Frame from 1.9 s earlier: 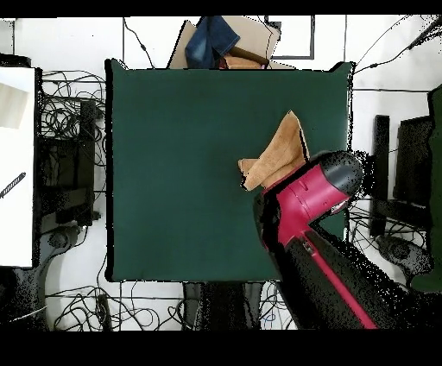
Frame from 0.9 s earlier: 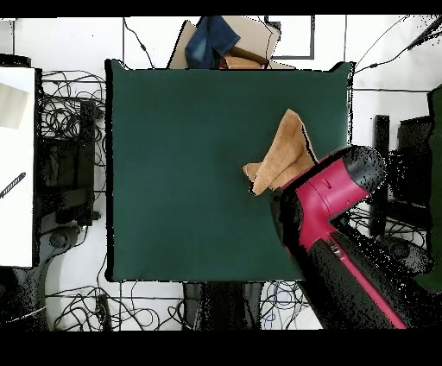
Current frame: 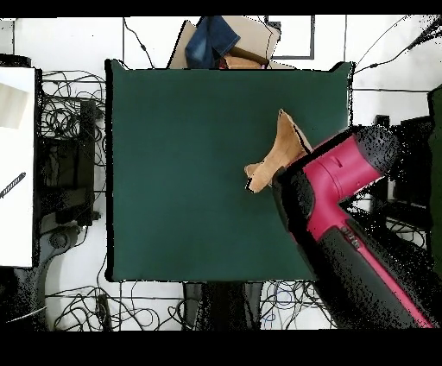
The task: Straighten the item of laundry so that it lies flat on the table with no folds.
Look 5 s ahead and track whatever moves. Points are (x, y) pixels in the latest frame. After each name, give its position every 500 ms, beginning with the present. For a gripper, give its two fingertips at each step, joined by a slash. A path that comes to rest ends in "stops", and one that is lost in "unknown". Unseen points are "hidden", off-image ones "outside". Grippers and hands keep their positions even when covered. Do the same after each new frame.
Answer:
tan towel: (289, 155) (298, 152) (303, 143) (308, 139) (311, 138) (312, 138) (322, 139) (341, 135) (349, 136) (342, 135) (317, 133)
robot gripper: (325, 164)/(329, 160) (334, 153)/(338, 149) (341, 141)/(345, 137) (347, 132)/(351, 128) (349, 129)/(353, 125) (352, 132)/(356, 128) (369, 126)/(373, 122) (392, 116)/(397, 112) (398, 119)/(402, 115) (366, 122)/(370, 118) (322, 122)/(326, 118)

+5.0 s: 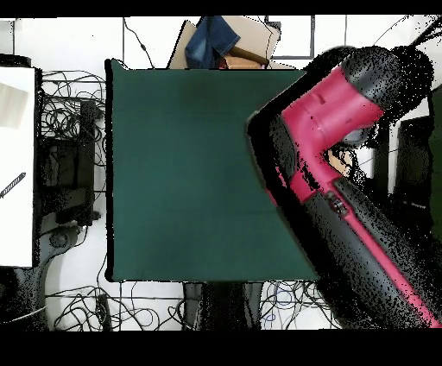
tan towel: (317, 133) (283, 128) (274, 129) (274, 129) (274, 129) (274, 128) (275, 125) (276, 119) stops
robot gripper: (322, 122)/(326, 118) (267, 125)/(271, 121) (245, 135)/(251, 129) (251, 143)/(261, 133) (264, 140)/(274, 130) (277, 121)/(284, 114) (291, 102)/(295, 97) (288, 82)/(292, 78) (286, 84)/(290, 80) (279, 96)/(283, 92) (276, 117)/(280, 113)

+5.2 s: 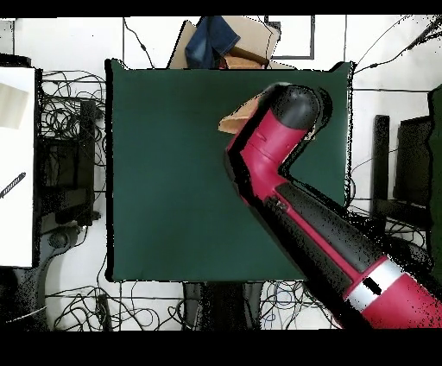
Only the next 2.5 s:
tan towel: (274, 121) (276, 124) (278, 132) (279, 143) (283, 155) (286, 161)
robot gripper: (276, 128)/(280, 124) (287, 156)/(291, 152) (287, 175)/(291, 171) (288, 189)/(292, 185) (297, 202)/(301, 198) (302, 207)/(306, 203)

